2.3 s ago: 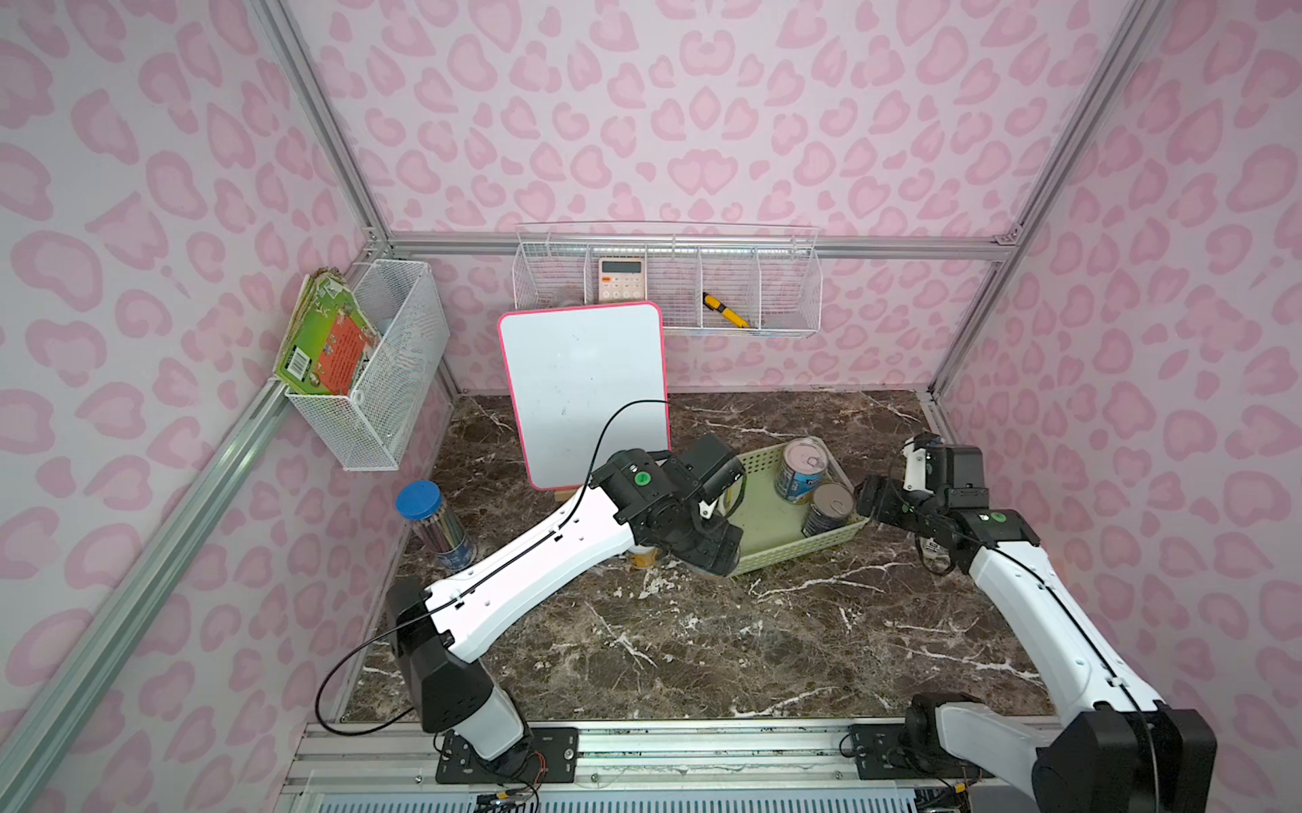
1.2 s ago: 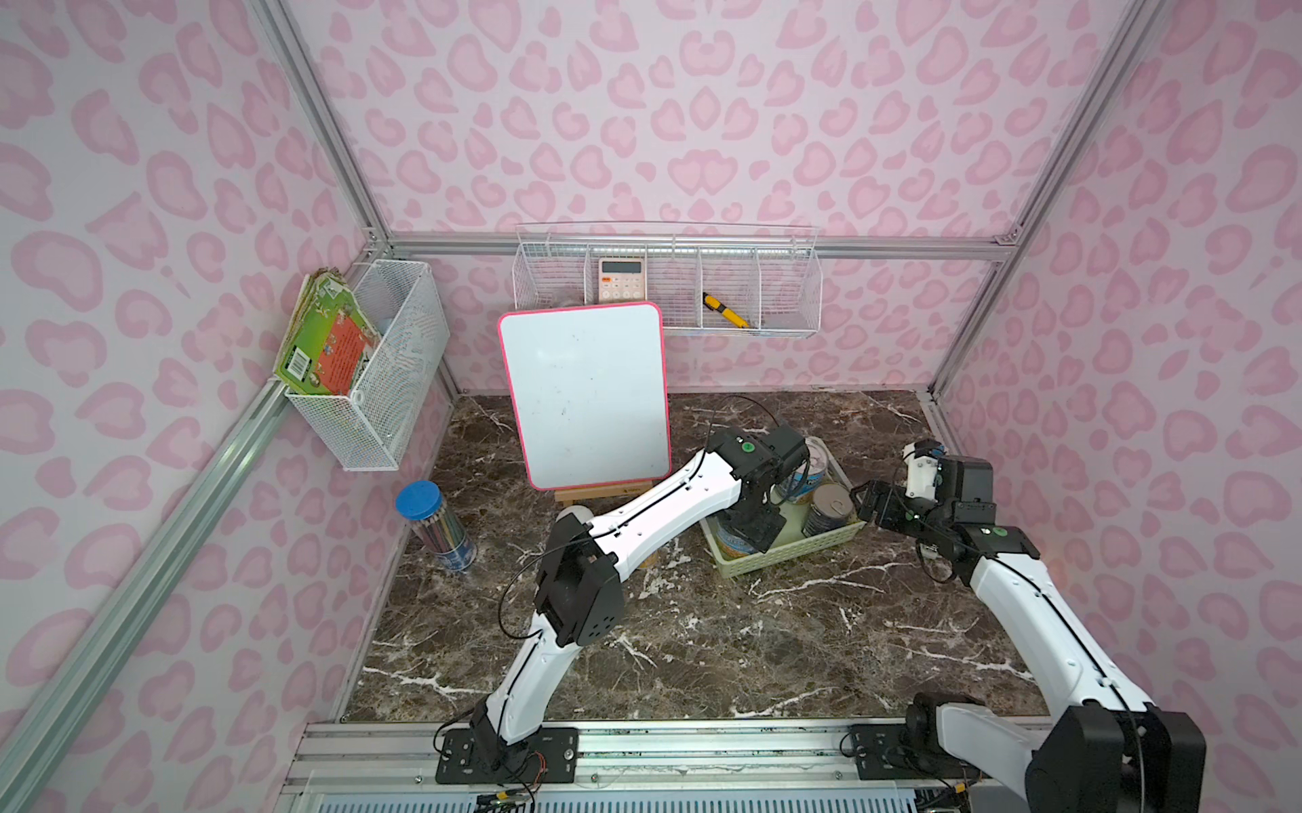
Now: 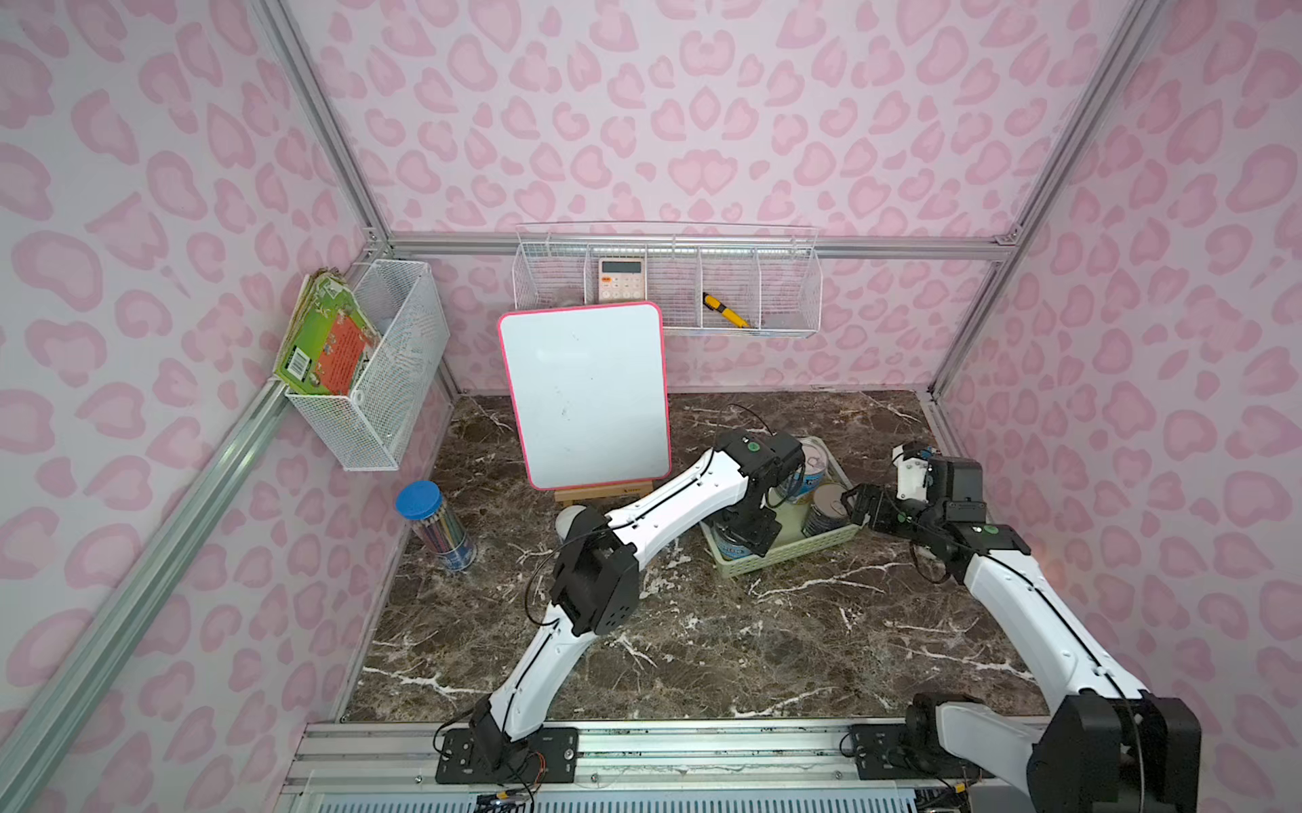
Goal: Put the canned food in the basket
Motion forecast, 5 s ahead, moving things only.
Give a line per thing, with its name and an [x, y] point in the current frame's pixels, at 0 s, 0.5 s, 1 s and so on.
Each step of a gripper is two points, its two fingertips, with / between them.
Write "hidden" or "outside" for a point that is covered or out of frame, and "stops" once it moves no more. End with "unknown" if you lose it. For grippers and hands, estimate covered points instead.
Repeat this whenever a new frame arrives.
robot's left gripper: [715, 527]/[756, 551] [707, 517]/[756, 545] [628, 513]/[686, 539] [625, 532]/[679, 544] [624, 540]/[675, 550] [617, 547]/[664, 555] [622, 542]/[658, 549] [699, 491]/[737, 510] [772, 485]/[803, 509] [769, 505]/[797, 529] [763, 509]/[787, 536]
robot's right gripper: [842, 497]/[886, 508] [842, 498]/[886, 509] [842, 498]/[886, 509] [839, 499]/[882, 509] [836, 501]/[880, 510] [833, 502]/[877, 510] [831, 504]/[875, 512] [841, 505]/[886, 514] [843, 521]/[888, 531] [846, 530]/[891, 543] [840, 534]/[884, 546]

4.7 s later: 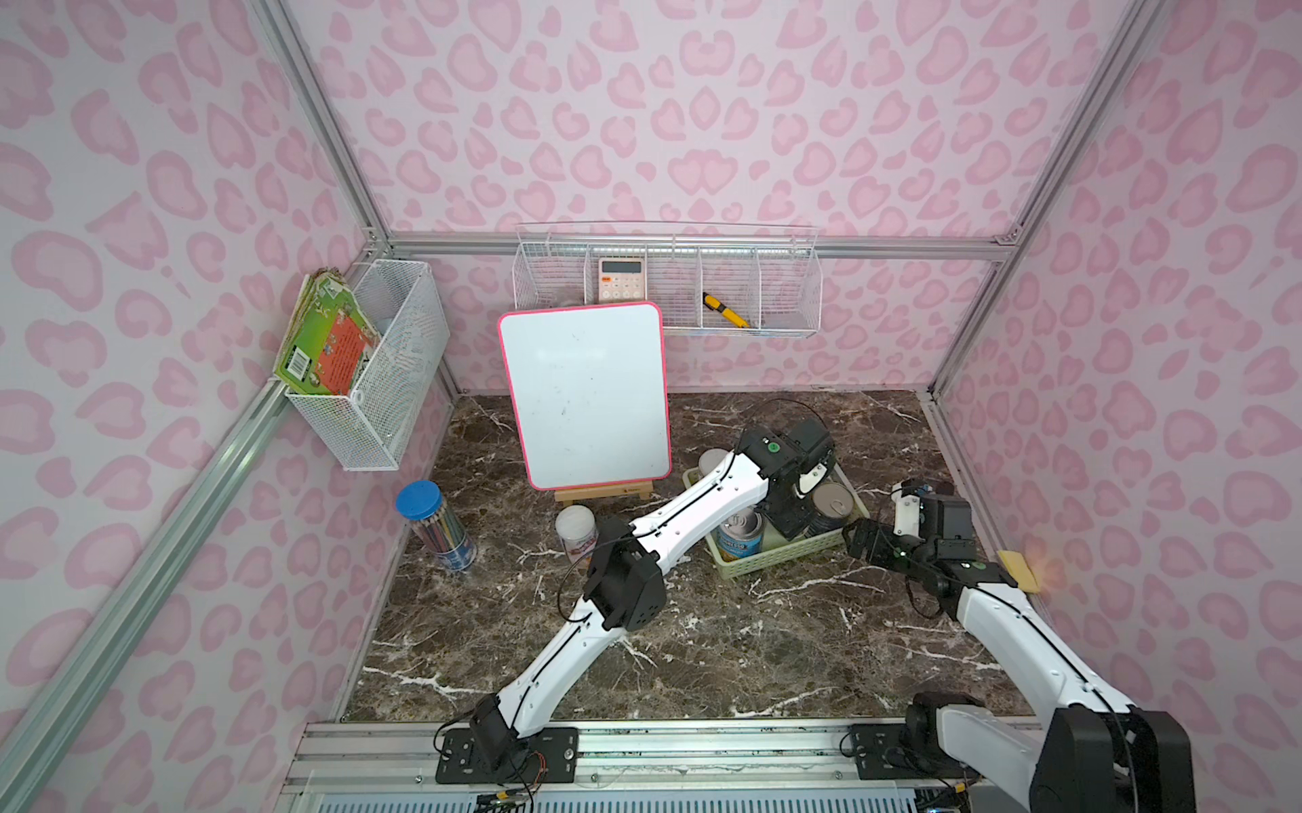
pink can with white lid: [580, 539] [580, 539] [580, 539] [580, 539] [580, 539] [580, 539] [582, 539] [584, 542] [615, 528] [688, 496] [741, 475]
dark can with grey lid: [828, 508] [828, 508] [828, 508] [828, 508] [828, 508] [828, 508] [828, 508] [828, 508] [825, 510] [818, 517] [809, 527]
robot's left gripper: [770, 506]/[796, 531] [763, 510]/[786, 538] [764, 509]/[794, 547] [763, 469]/[805, 509] [564, 500]/[623, 512] [550, 527]/[605, 527] [565, 533]/[597, 531] [566, 538]/[601, 536] [583, 528]/[618, 528] [660, 474]/[698, 482] [730, 442]/[764, 454]
robot's right gripper: [844, 531]/[888, 544] [839, 534]/[882, 546] [838, 535]/[880, 547] [837, 534]/[880, 545] [834, 532]/[876, 542] [833, 534]/[874, 544] [852, 498]/[896, 510] [856, 514]/[891, 526] [848, 514]/[866, 520] [837, 527]/[848, 530] [827, 543]/[854, 552]

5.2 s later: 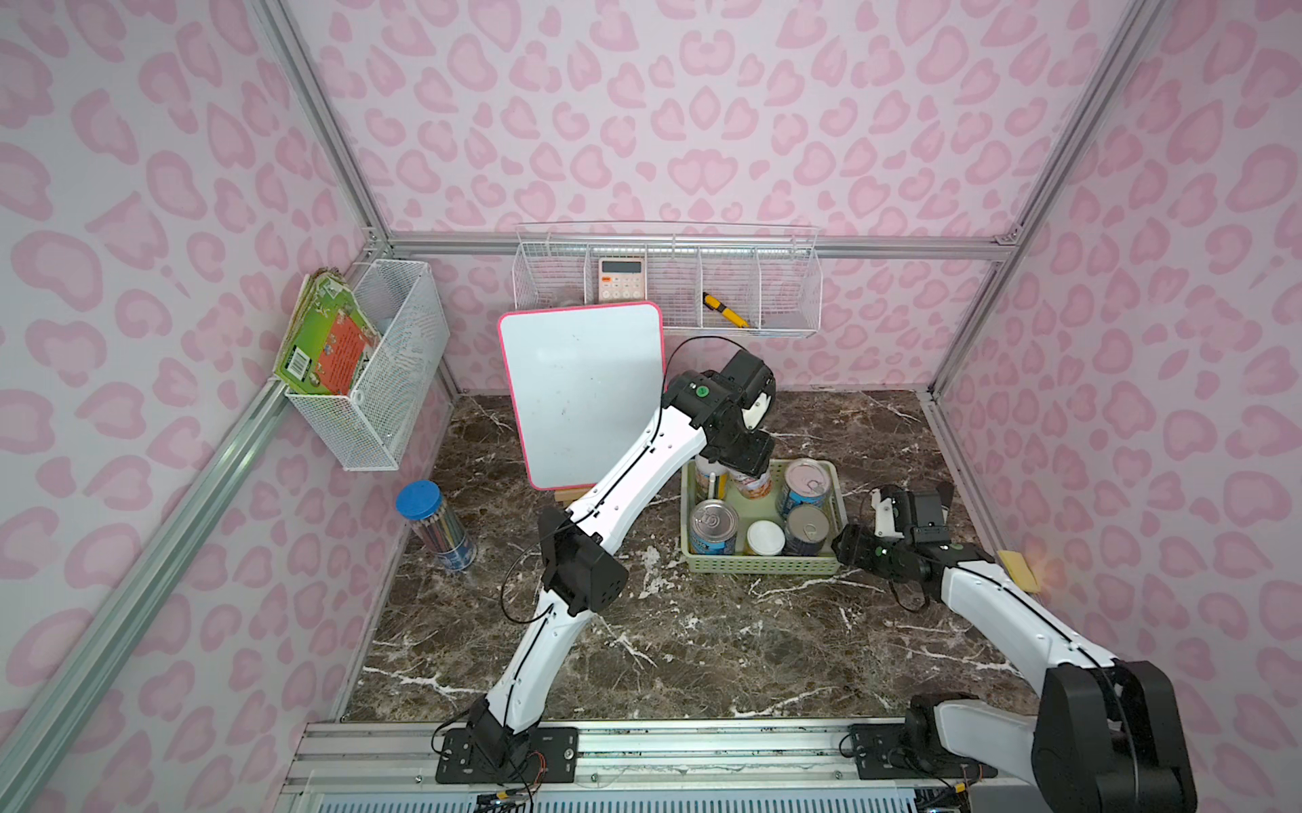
robot's left gripper: [733, 456]/[765, 468] [740, 464]/[769, 479] [750, 471]/[776, 490] [752, 467]/[776, 490] [751, 466]/[774, 490] [742, 458]/[770, 486] [741, 440]/[777, 475] [739, 410]/[784, 443] [670, 439]/[723, 467] [640, 457]/[695, 480] [639, 459]/[694, 482]
robot's right gripper: [833, 544]/[867, 556] [836, 526]/[870, 536] [831, 538]/[864, 547] [826, 540]/[859, 548] [823, 544]/[856, 552] [820, 547]/[854, 555] [820, 546]/[854, 554] [808, 513]/[848, 516] [788, 530]/[831, 532] [785, 534]/[822, 532] [799, 537]/[837, 534]

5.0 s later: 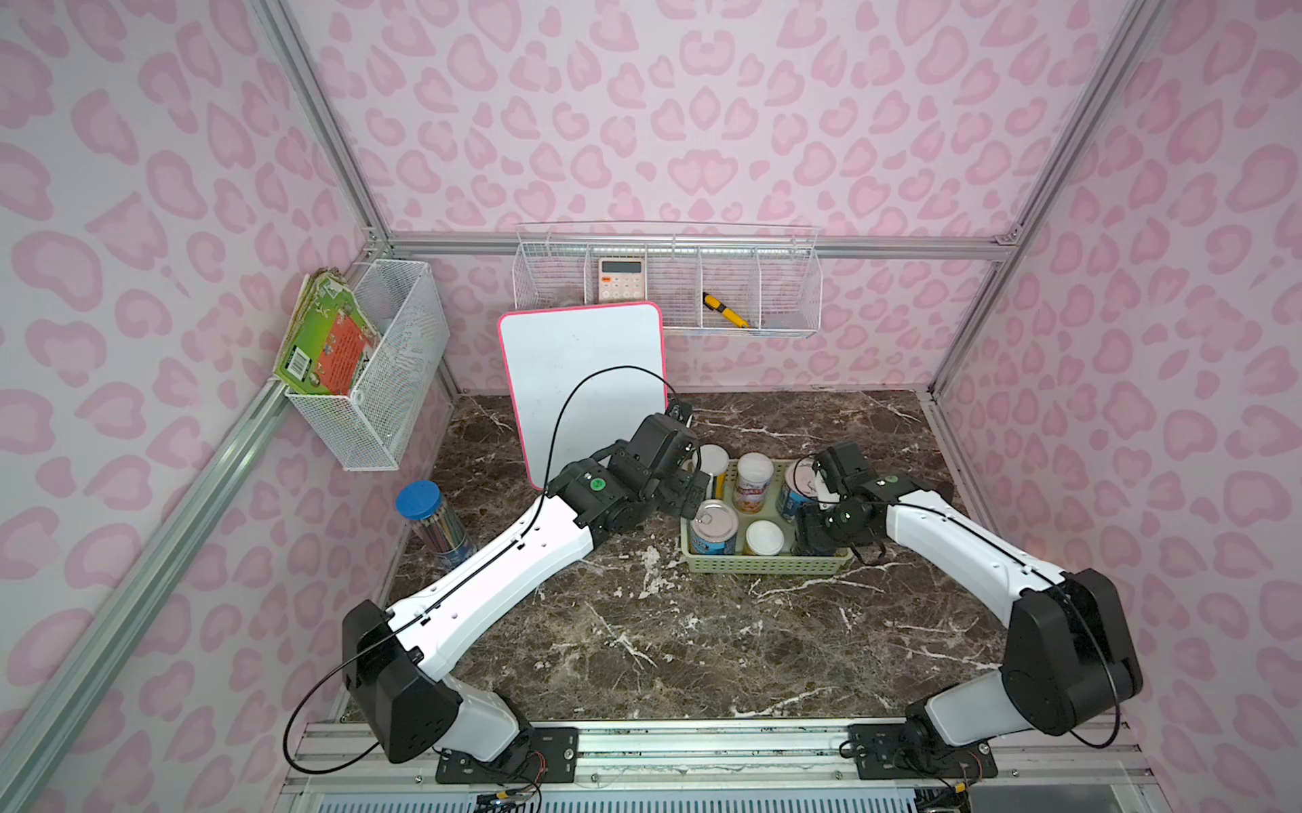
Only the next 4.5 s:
robot's left gripper: [639, 459]/[694, 482] [637, 469]/[692, 490] [585, 509]/[643, 520] [531, 527]/[586, 516] [473, 520]/[526, 501] [488, 518]/[540, 507] [489, 514]/[540, 503] stops
robot's right gripper: [799, 537]/[837, 534] [796, 503]/[848, 502] [880, 487]/[936, 502] [905, 498]/[960, 517] [910, 506]/[967, 523] [910, 498]/[969, 510] [906, 506]/[964, 518] [876, 499]/[931, 505] [876, 494]/[930, 500] unknown

